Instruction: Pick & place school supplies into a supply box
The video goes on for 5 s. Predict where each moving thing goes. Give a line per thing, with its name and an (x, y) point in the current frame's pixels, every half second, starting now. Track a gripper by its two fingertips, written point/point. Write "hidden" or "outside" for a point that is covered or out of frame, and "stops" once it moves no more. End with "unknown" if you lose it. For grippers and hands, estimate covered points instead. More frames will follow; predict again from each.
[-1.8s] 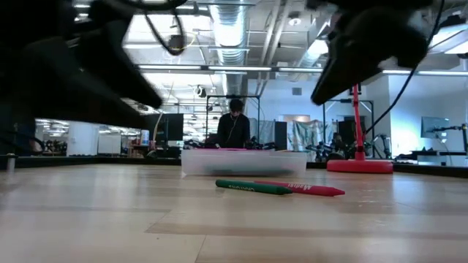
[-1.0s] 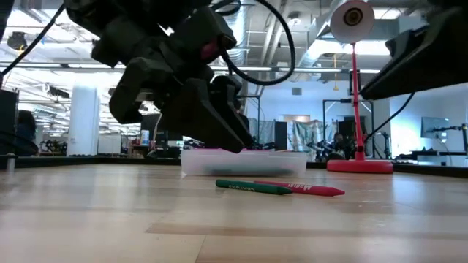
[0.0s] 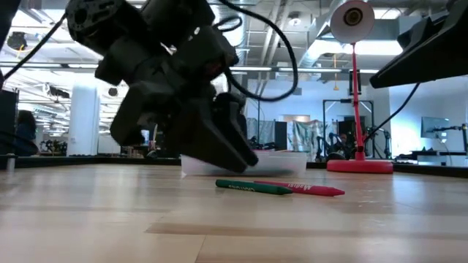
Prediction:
green crayon: (254, 188) (254, 188) (254, 188) (254, 188) (252, 187) (239, 185) (198, 184) (170, 183) (190, 159) (224, 136) (235, 146)
red crayon: (300, 188) (300, 188) (300, 188) (300, 188) (303, 188) (317, 184) (335, 180) (350, 177) (358, 176) (364, 175) (369, 174)
robot's left gripper: (255, 160)/(243, 166) (243, 177)/(231, 184) (230, 188)/(219, 194) (222, 194)/(211, 200) (214, 200)/(209, 203) (189, 212)/(187, 213) (156, 204)/(154, 205) (127, 193)/(125, 193) (164, 161)/(163, 161) (214, 129)/(214, 129) (214, 134)/(215, 136)
robot's right gripper: (380, 83)/(373, 84) (381, 82)/(373, 84) (377, 83)/(370, 84) (351, 98)/(346, 98) (349, 98)/(345, 98) (352, 100)/(347, 100) (349, 121)/(347, 121) (351, 128)/(349, 128) (355, 132)/(352, 131) (357, 134)/(354, 134) (357, 135)/(355, 134)

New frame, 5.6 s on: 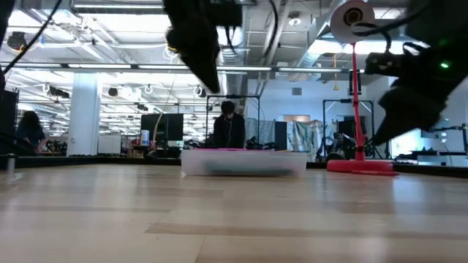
red crayon: (375, 173) (377, 173) (378, 172) (378, 172) (378, 172) (386, 174) (397, 176) (391, 172) (384, 168) (324, 143) (259, 145)
robot's left gripper: (216, 94)/(214, 96) (188, 57)/(182, 57) (149, 44)/(138, 44) (138, 37)/(126, 36) (134, 34)/(122, 33) (132, 35)/(120, 32) (86, 33)/(70, 26) (73, 15)/(56, 6) (75, 20)/(59, 13) (76, 20)/(62, 13) (79, 21)/(67, 16)
robot's right gripper: (374, 143)/(376, 140) (372, 129)/(376, 128) (375, 160)/(379, 158) (383, 173)/(387, 170) (386, 177)/(390, 175) (395, 179)/(396, 178) (414, 182)/(414, 181) (418, 181)/(418, 181) (401, 176)/(401, 176) (311, 114)/(311, 114) (258, 143)/(258, 143)

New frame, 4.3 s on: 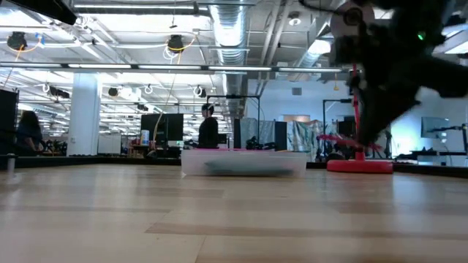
green crayon: (241, 167) (241, 167) (241, 167) (241, 167) (241, 167) (243, 168) (249, 170) (261, 173) (275, 175) (280, 176) (280, 176)
red crayon: (350, 142) (285, 144) (246, 145) hidden hidden hidden hidden hidden hidden hidden hidden
translucent supply box with pink lid: (244, 162) (244, 162) (244, 162) (244, 162) (244, 162) (244, 163) (249, 164) (257, 166) (260, 168) stops
robot's left gripper: (74, 21)/(59, 13) (80, 18)/(67, 12) (77, 20)/(64, 15) (87, 10)/(77, 5) (89, 7)/(80, 3) (90, 7)/(81, 3) (90, 7)/(81, 4) (99, 14)/(94, 12) (138, 71)/(141, 79) (197, 93)/(199, 101) (221, 111)/(222, 112)
robot's right gripper: (364, 146)/(364, 146) (262, 121)/(263, 121) (258, 146)/(258, 145) (257, 136)/(258, 134) (242, 147)/(244, 145) (245, 162)/(246, 160) (246, 167)/(247, 166) (258, 169)/(253, 166) (263, 157)/(258, 151) (257, 115)/(255, 110) (308, 97)/(297, 96)

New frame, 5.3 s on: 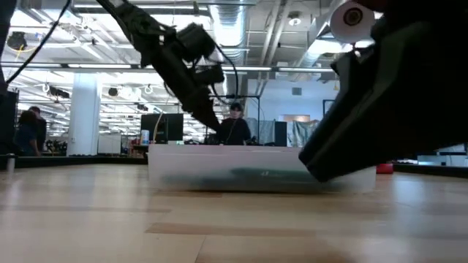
green crayon: (280, 176) (281, 176) (285, 176) (291, 176) (295, 176) (294, 176) hidden hidden hidden hidden hidden
translucent supply box with pink lid: (262, 169) (263, 169) (265, 168) (266, 164) (264, 152) (242, 148) (212, 155) (209, 156) (205, 156) stops
robot's left gripper: (220, 129)/(222, 130) (221, 149)/(223, 150) (212, 157)/(212, 156) (215, 154)/(214, 151) (221, 122)/(220, 117) (229, 101)/(226, 95) (223, 108)/(217, 102) (210, 129)/(209, 130) (198, 147)/(197, 148) (207, 141)/(206, 138) (208, 109)/(209, 111)
robot's right gripper: (316, 171)/(307, 161) (328, 193)/(324, 182) (315, 187)/(316, 177) (313, 186)/(315, 176) (313, 186)/(316, 177) (295, 181)/(300, 174) (278, 176)/(285, 170) (279, 177)/(286, 170) (281, 177)/(287, 170) (285, 179)/(290, 171) (281, 177)/(287, 170)

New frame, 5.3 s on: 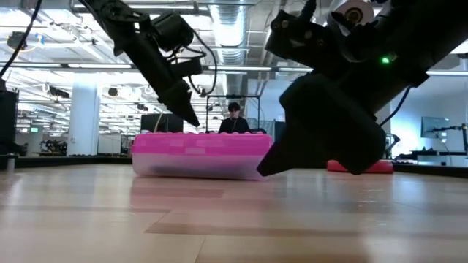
translucent supply box with pink lid: (204, 156) (204, 156) (209, 155) (211, 155) (208, 156) (208, 156) (203, 155) (199, 154) (210, 153) (218, 152) (222, 151)
robot's left gripper: (196, 122)/(198, 124) (191, 153)/(193, 155) (185, 161)/(184, 161) (177, 165)/(171, 165) (172, 164)/(163, 165) (164, 164)/(153, 167) (154, 159)/(140, 162) (154, 157)/(140, 161) (170, 149)/(158, 154) (172, 148)/(160, 152) (173, 148)/(161, 151)
robot's right gripper: (262, 169)/(268, 162) (255, 168)/(261, 161) (270, 173)/(276, 165) (286, 172)/(292, 164) (284, 167)/(290, 159) (290, 167)/(296, 159) (284, 164)/(290, 155) (277, 163)/(283, 155) (292, 164)/(297, 155) (294, 162)/(299, 154) (296, 159)/(302, 150)

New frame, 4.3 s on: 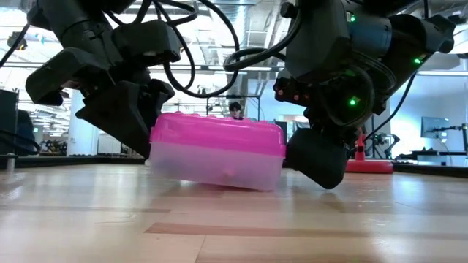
robot's left gripper: (171, 149)/(159, 153) (173, 147)/(162, 151) (170, 150)/(158, 154) (170, 149)/(158, 153) (168, 151)/(156, 155) (168, 151)/(157, 154) (169, 151)/(158, 155) (169, 151)/(158, 155) (157, 156)/(148, 163) (170, 93)/(167, 97) (163, 32)/(157, 30)
robot's right gripper: (292, 164)/(298, 155) (297, 161)/(302, 152) (297, 157)/(302, 148) (300, 144)/(306, 136) (291, 146)/(297, 139) (293, 146)/(299, 138) (293, 147)/(299, 139) (299, 146)/(304, 138) (320, 129)/(325, 121) (323, 61)/(326, 55) outside

